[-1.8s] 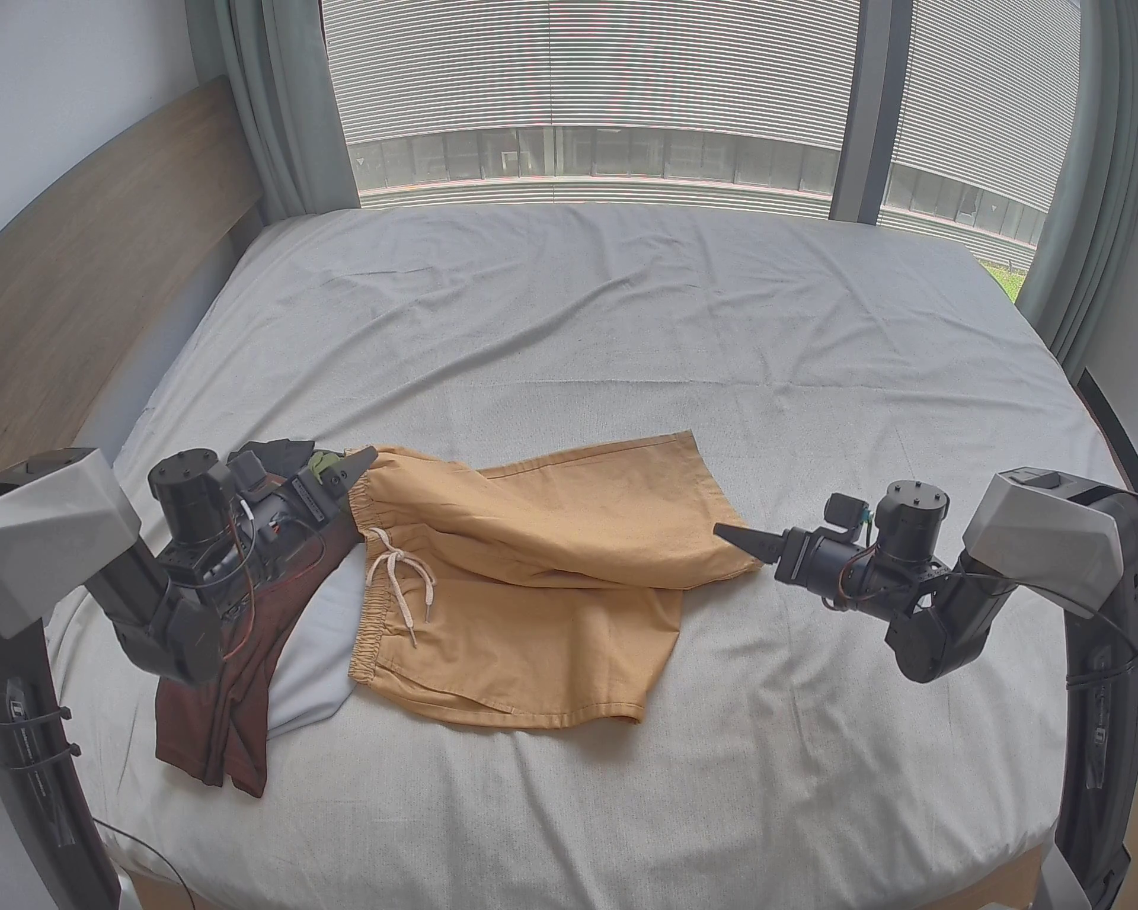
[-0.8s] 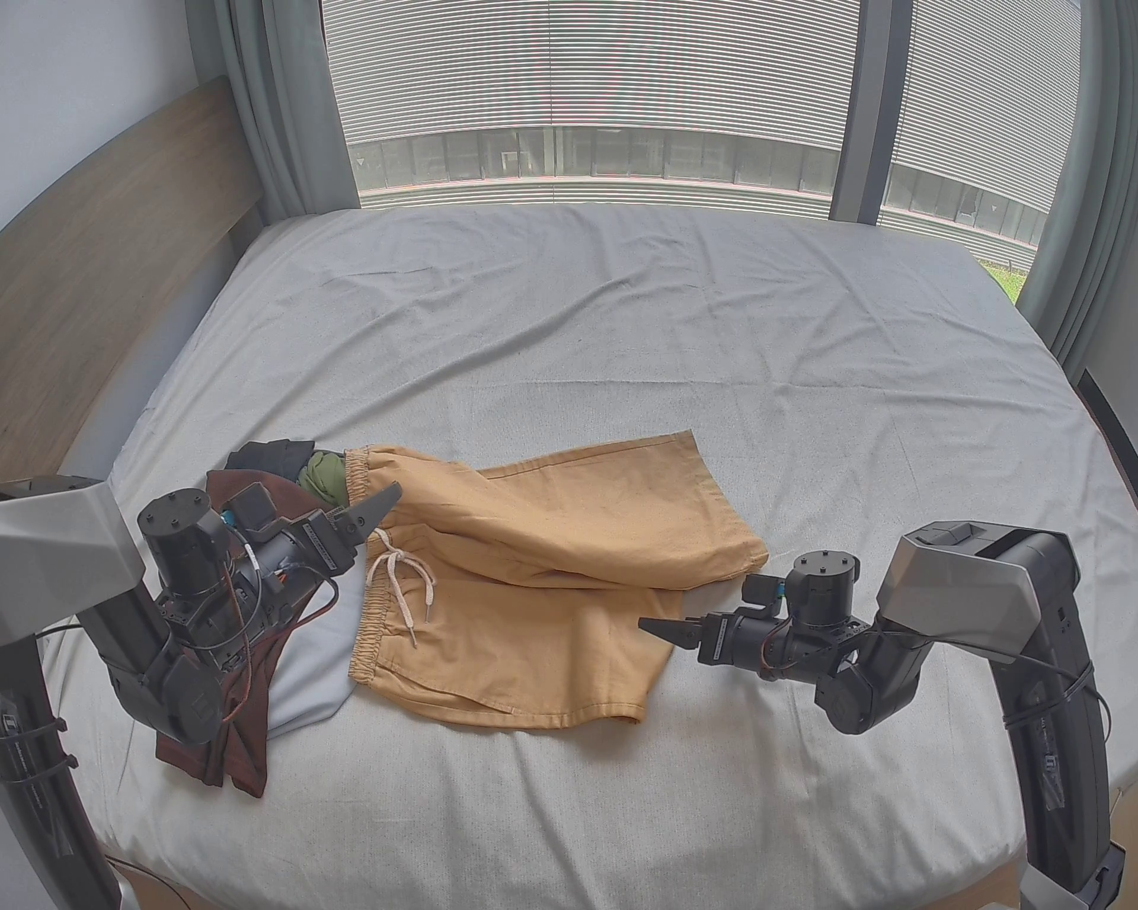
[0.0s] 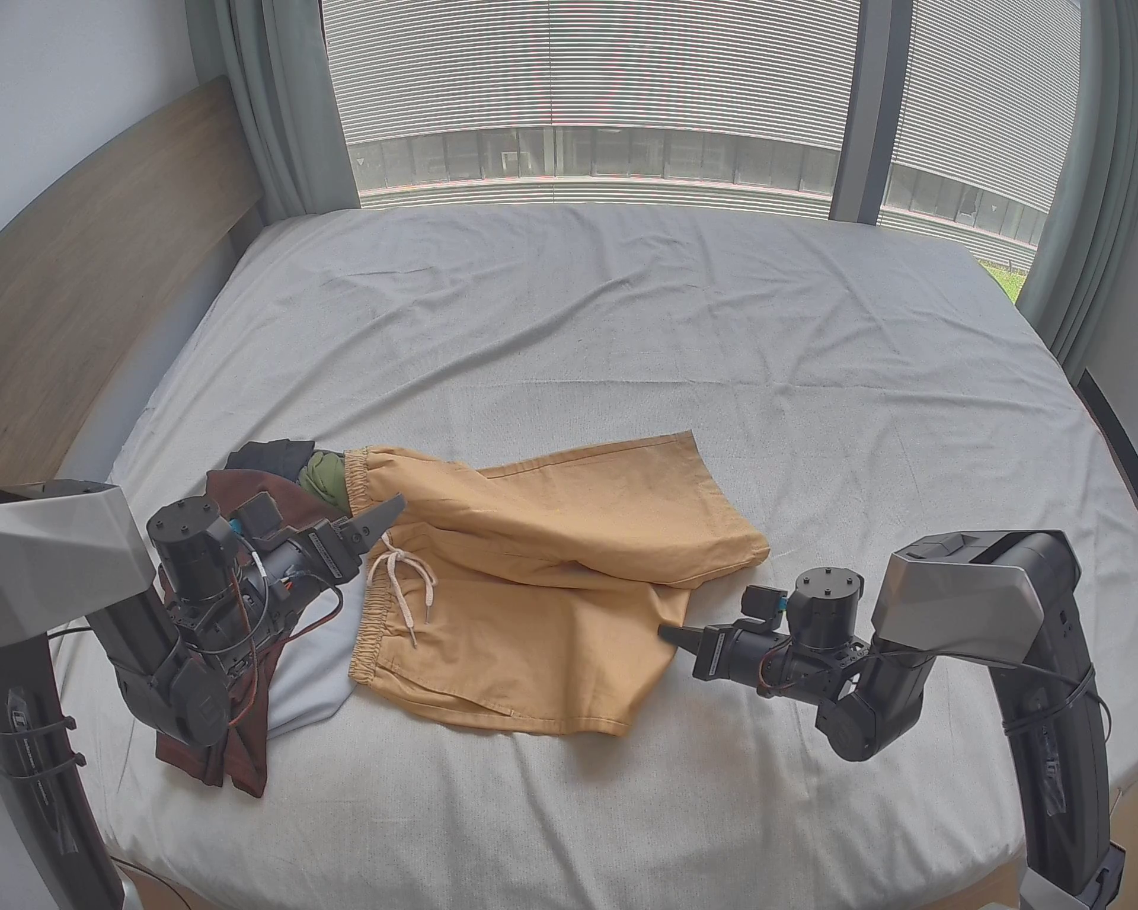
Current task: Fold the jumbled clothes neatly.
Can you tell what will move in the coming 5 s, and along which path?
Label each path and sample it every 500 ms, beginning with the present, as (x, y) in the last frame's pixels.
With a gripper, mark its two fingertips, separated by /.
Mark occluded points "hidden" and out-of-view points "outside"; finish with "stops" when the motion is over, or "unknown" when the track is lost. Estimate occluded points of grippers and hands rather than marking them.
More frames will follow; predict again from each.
robot's right gripper: (662, 623)/(664, 623) (670, 615)/(672, 614) (618, 578)/(621, 578) (555, 566)/(557, 566) (523, 563)/(525, 562) (472, 601)/(517, 588) (467, 626)/(524, 608) (562, 626)/(620, 603) (567, 647)/(623, 636) (537, 662)/(591, 660) (511, 673)/(564, 675)

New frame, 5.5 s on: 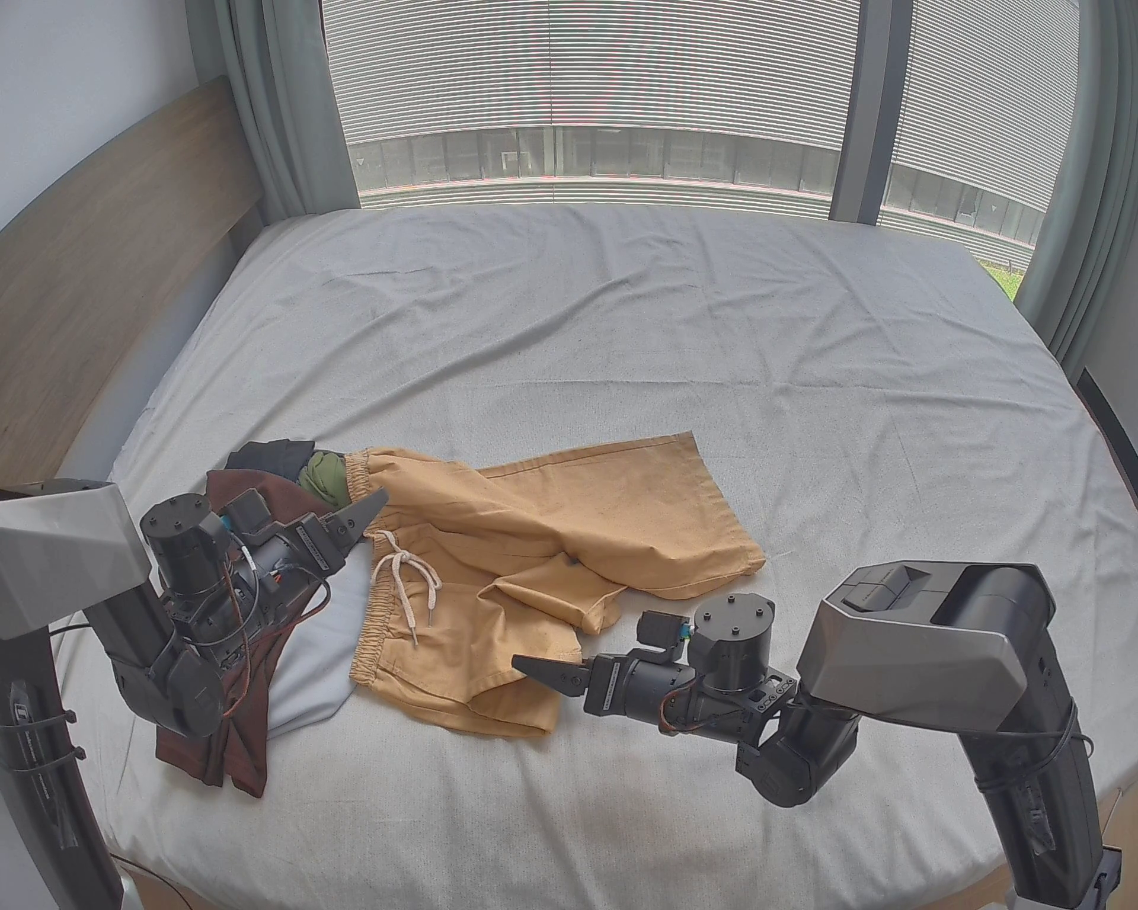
tan drawstring shorts: (528, 563) (528, 563) (528, 563) (529, 564) (531, 565) (535, 563) (544, 571) (556, 583) stops
robot's left gripper: (332, 515)/(383, 493) (332, 515)/(383, 493) (331, 513)/(382, 490) (330, 513)/(381, 490) (330, 510)/(380, 487) (330, 510)/(381, 488) (330, 513)/(381, 490) (331, 516)/(382, 493) (331, 520)/(382, 498) (335, 542)/(386, 521) (346, 628)/(401, 618)
robot's right gripper: (517, 653)/(570, 655) (526, 639)/(576, 647) (549, 645)/(561, 647) (559, 646)/(562, 647) (629, 591)/(632, 591) (722, 524)/(724, 526) (762, 528)/(765, 528) (770, 641)/(773, 641) (760, 704)/(763, 704) (738, 710)/(783, 707) (753, 605)/(806, 608)

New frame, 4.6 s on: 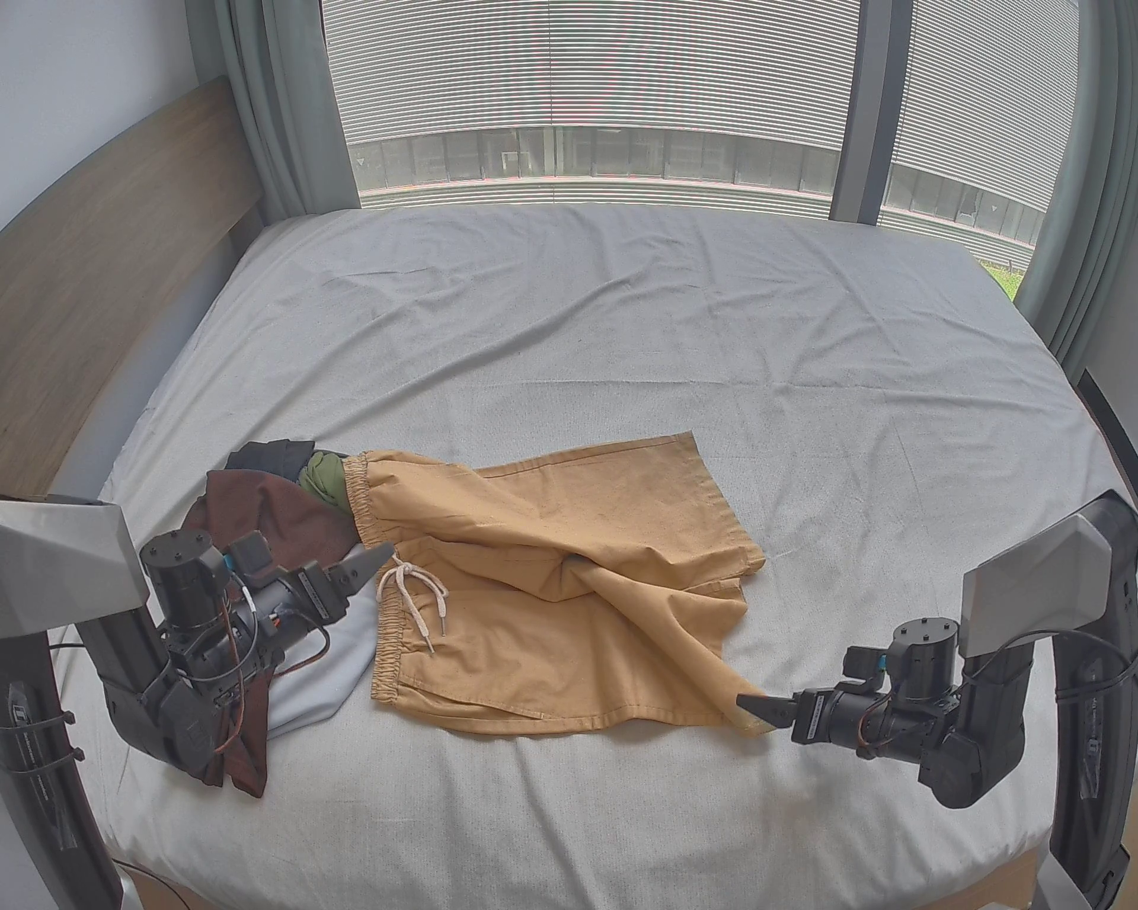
robot's left gripper: (338, 563)/(389, 543) (346, 635)/(402, 625) (349, 650)/(405, 641) (357, 683)/(412, 673) (377, 689)/(434, 679) (401, 682)/(407, 681) (379, 687)/(384, 686) (369, 690)/(373, 689) (365, 690)/(369, 689) (353, 697)/(357, 696) (354, 700)/(358, 700)
robot's right gripper: (740, 696)/(794, 694) (750, 593)/(802, 597) (733, 558)/(784, 569) (730, 563)/(780, 577) (730, 559)/(779, 572) (731, 560)/(780, 573) (725, 561)/(774, 575) (710, 568)/(758, 584) (725, 582)/(727, 583) (756, 532)/(758, 533) (754, 510)/(760, 512)

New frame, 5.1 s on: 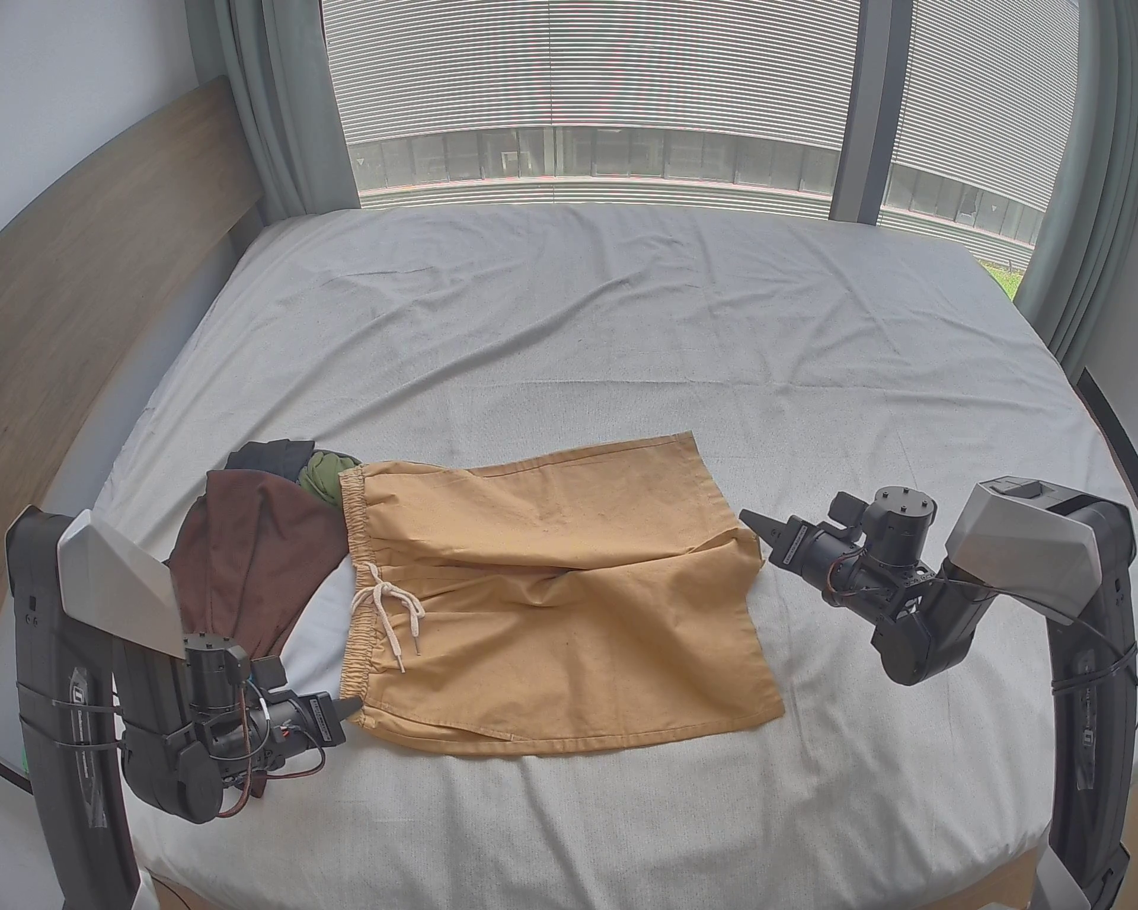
tan drawstring shorts: (553, 599) (553, 599) (553, 599) (553, 599) (553, 599) (553, 599) (553, 604) (560, 622) (563, 629) (565, 622) (564, 595)
robot's left gripper: (354, 701)/(358, 700) (356, 701)/(360, 700) (356, 699)/(360, 699) (355, 698)/(359, 697) (355, 696)/(359, 696) (353, 696)/(357, 695) (349, 704)/(353, 703) (343, 730)/(347, 730) (339, 747)/(343, 747) (345, 738)/(349, 739) (335, 682)/(339, 682)
robot's right gripper: (746, 509)/(767, 518) (757, 571)/(807, 586) (760, 661)/(812, 669) (734, 698)/(787, 701) (725, 694)/(777, 699) (753, 699)/(756, 699) (766, 702)/(768, 702) (784, 721)/(787, 721) (800, 743)/(803, 743) (806, 729)/(809, 729) (803, 635)/(805, 635)

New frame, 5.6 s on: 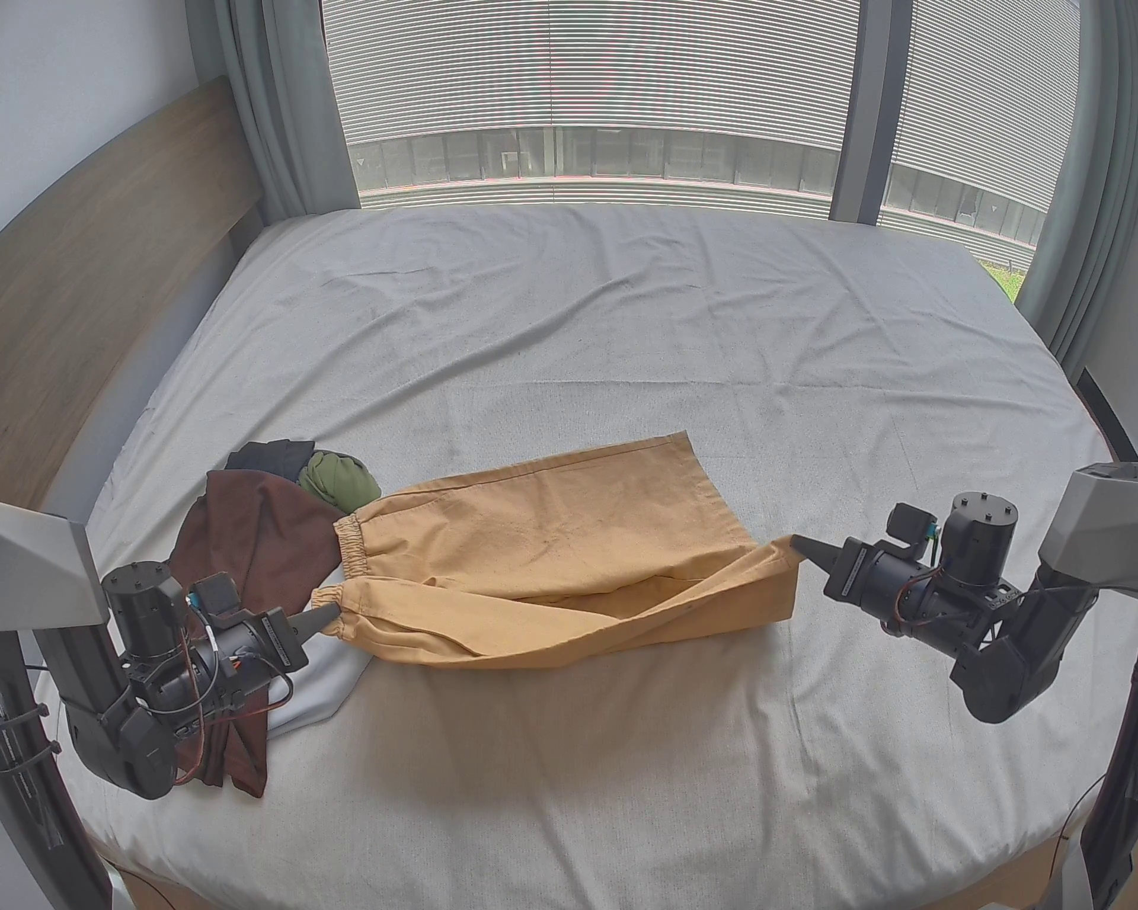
tan drawstring shorts: (562, 563) (562, 552) (562, 540) (563, 532) (563, 528) (558, 529) (547, 535) (543, 534) stops
robot's left gripper: (331, 608)/(334, 607) (328, 591)/(332, 589) (324, 572)/(327, 570) (321, 555)/(324, 553) (321, 551)/(324, 549) (322, 539)/(325, 536) (330, 533)/(333, 531) (331, 536)/(344, 528) (306, 537)/(350, 502) (302, 553)/(348, 520) (317, 563)/(368, 537)
robot's right gripper: (796, 537)/(799, 538) (791, 483)/(794, 485) (787, 435)/(789, 436) (775, 393)/(777, 394) (760, 392)/(763, 393) (745, 400)/(748, 401) (728, 420)/(730, 422) (722, 417)/(729, 420) (710, 412)/(759, 436) (719, 487)/(771, 510) (712, 537)/(765, 557)

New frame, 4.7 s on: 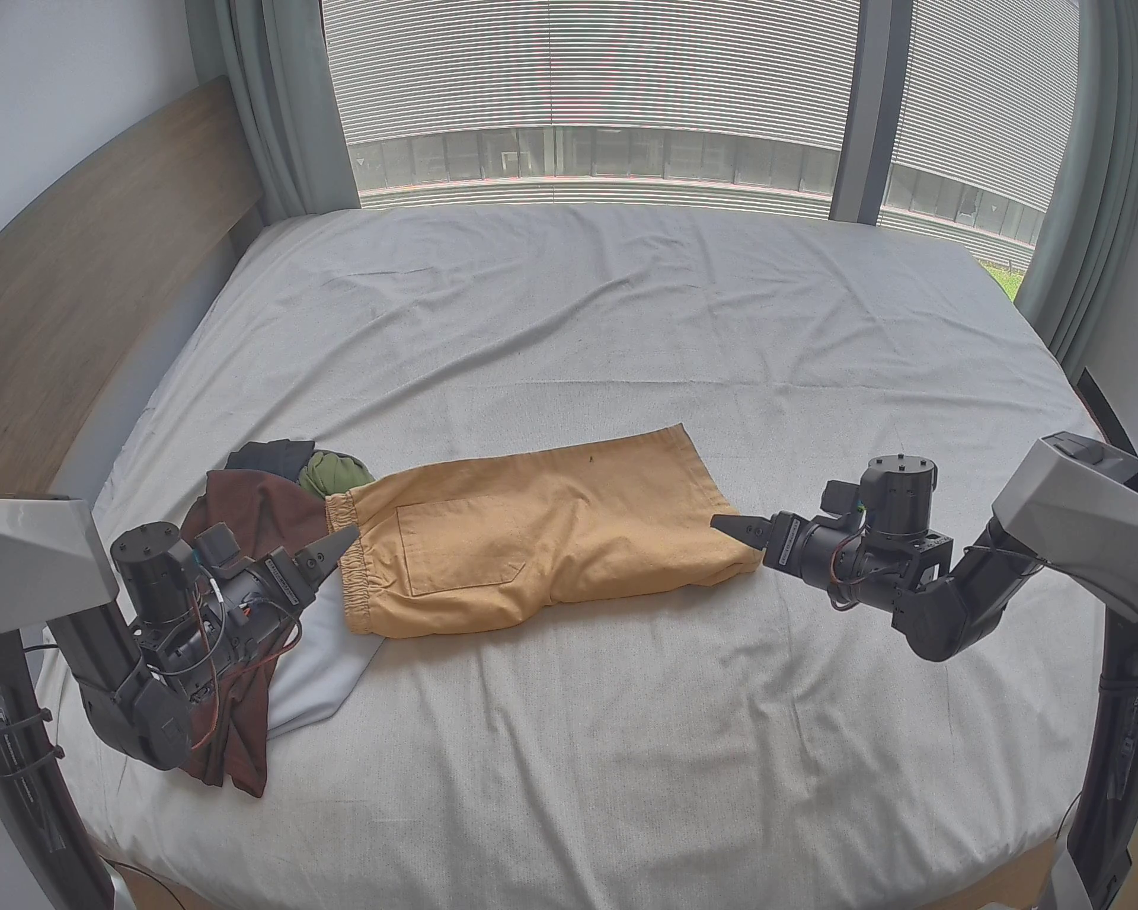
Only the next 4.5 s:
tan drawstring shorts: (539, 530) (539, 530) (539, 530) (539, 531) (542, 539) (545, 548) (570, 578) (611, 622) (633, 647) (639, 654)
robot's left gripper: (304, 557)/(353, 529) (320, 564)/(371, 539) (321, 565)/(372, 540) (322, 569)/(373, 543) (321, 569)/(371, 543) (318, 569)/(368, 543) (316, 570)/(366, 544) (314, 570)/(363, 543) (315, 571)/(364, 544) (323, 581)/(373, 554)
robot's right gripper: (716, 514)/(770, 536) (705, 552)/(758, 573) (689, 555)/(739, 579) (671, 532)/(719, 556) (683, 535)/(711, 549) (694, 559)/(697, 560) (722, 613)/(726, 613) (775, 677)/(779, 677) (808, 693)/(811, 693) (753, 757)/(815, 747)

